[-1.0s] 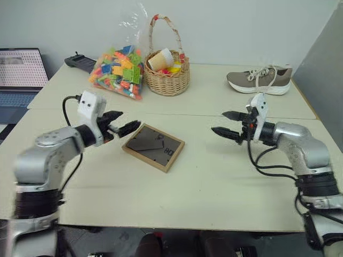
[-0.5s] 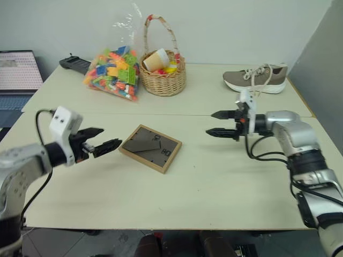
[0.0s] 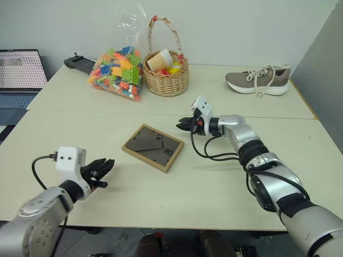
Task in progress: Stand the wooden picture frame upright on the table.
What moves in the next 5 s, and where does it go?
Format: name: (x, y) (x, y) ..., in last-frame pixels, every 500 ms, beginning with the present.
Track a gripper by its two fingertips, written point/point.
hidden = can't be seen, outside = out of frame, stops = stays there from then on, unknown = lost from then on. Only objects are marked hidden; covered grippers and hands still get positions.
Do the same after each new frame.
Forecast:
wooden picture frame: (153, 148) (154, 150) (170, 156) (187, 163) (190, 170) (190, 173) (186, 173) (183, 174) (181, 161) (178, 134) (177, 128)
left gripper: (106, 159)/(115, 160) (136, 160)/(138, 161) (149, 158)/(150, 160) (164, 166)/(165, 169) (161, 169)/(162, 172) (161, 172)/(163, 175) (171, 178)/(170, 181) (182, 184)/(177, 187) (182, 175)/(177, 178) (177, 150)/(173, 153) (176, 144)/(172, 147)
right gripper: (178, 120)/(176, 126) (170, 137)/(170, 138) (189, 152)/(188, 154) (207, 157)/(207, 159) (217, 162)/(216, 164) (217, 163)/(217, 165) (210, 165)/(210, 167) (203, 168)/(203, 169) (201, 151)/(199, 154) (195, 120)/(189, 129) (193, 119)/(186, 129)

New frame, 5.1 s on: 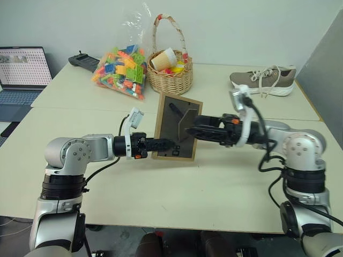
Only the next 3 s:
wooden picture frame: (177, 127) (177, 134) (184, 145) (186, 143) (187, 137) (185, 122) (179, 132)
left gripper: (176, 144)/(172, 147) (175, 148)/(171, 151) (182, 158)/(177, 161) (181, 156)/(176, 159) (171, 145)/(160, 148) (158, 137)/(140, 128) (161, 148)/(144, 137)
right gripper: (192, 120)/(185, 130) (217, 123)/(211, 134) (197, 135)/(203, 114) (198, 138)/(192, 127) (199, 136)/(194, 128) (192, 134)/(185, 140) (189, 141)/(182, 152)

